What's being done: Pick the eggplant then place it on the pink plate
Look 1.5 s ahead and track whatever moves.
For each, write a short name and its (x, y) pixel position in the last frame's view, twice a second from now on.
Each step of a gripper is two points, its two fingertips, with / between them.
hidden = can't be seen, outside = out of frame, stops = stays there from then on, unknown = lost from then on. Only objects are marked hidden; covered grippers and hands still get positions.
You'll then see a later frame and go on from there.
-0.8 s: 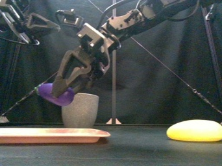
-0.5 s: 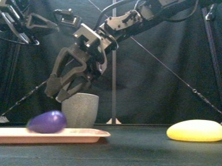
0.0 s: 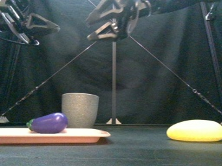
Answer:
purple eggplant: (48, 123) (50, 123) (53, 124) (56, 124)
right gripper: (87, 24)/(88, 38) (155, 5)/(149, 20) (166, 9)/(158, 23) (176, 13)/(168, 27)

